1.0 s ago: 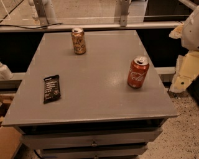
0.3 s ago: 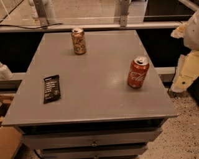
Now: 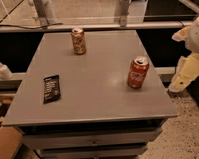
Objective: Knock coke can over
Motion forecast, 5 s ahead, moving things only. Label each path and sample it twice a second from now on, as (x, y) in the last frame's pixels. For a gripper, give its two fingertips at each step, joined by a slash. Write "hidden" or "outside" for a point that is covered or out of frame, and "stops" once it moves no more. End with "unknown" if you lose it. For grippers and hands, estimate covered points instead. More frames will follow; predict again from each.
red coke can: (138, 72) (138, 72) (138, 72) (138, 72) (138, 72) (134, 72) (120, 72) (107, 73) (98, 79) (99, 79) (99, 77)
robot gripper: (173, 38)/(171, 89) (171, 46)/(164, 89) (163, 54)/(156, 91) (156, 59)/(150, 92) (149, 59)/(144, 92) (140, 56)/(136, 90) (128, 52)/(122, 85) (115, 47)/(109, 81) (106, 43)/(100, 79) (109, 44)/(103, 80) (110, 45)/(104, 81)

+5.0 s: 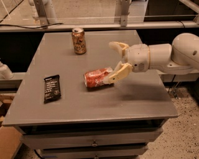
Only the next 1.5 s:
robot gripper: (110, 45)/(104, 81) (124, 45)/(119, 82) (137, 44)/(133, 80) (146, 43)/(142, 79)

